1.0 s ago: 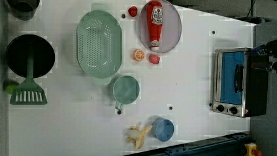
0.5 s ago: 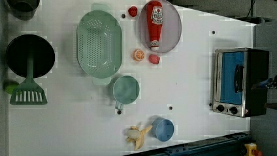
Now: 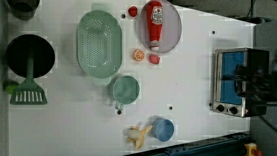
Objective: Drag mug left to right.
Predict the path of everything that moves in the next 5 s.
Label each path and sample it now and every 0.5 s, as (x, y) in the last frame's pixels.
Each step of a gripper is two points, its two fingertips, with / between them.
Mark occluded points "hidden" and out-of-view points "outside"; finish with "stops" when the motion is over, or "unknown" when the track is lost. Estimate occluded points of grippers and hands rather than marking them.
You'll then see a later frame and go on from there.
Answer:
green mug: (124, 91) (124, 91) (124, 91) (124, 91) (124, 91) (124, 91) (134, 93) (149, 90) (161, 88) (168, 87) (178, 86)
black robot gripper: (221, 78)/(224, 77) (177, 84)/(180, 82) (145, 88)/(148, 86) (133, 91)/(136, 90) (127, 97)/(131, 95) (130, 93)/(134, 93) (141, 91)/(144, 91) (155, 88)/(158, 87) (166, 86)/(169, 85) (173, 86)/(176, 85) (182, 86)/(185, 85)

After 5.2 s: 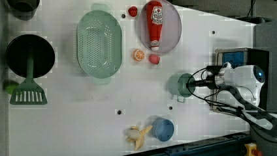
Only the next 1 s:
black robot gripper: (186, 85)/(189, 84) (191, 86)/(194, 85) (194, 88)/(198, 87)

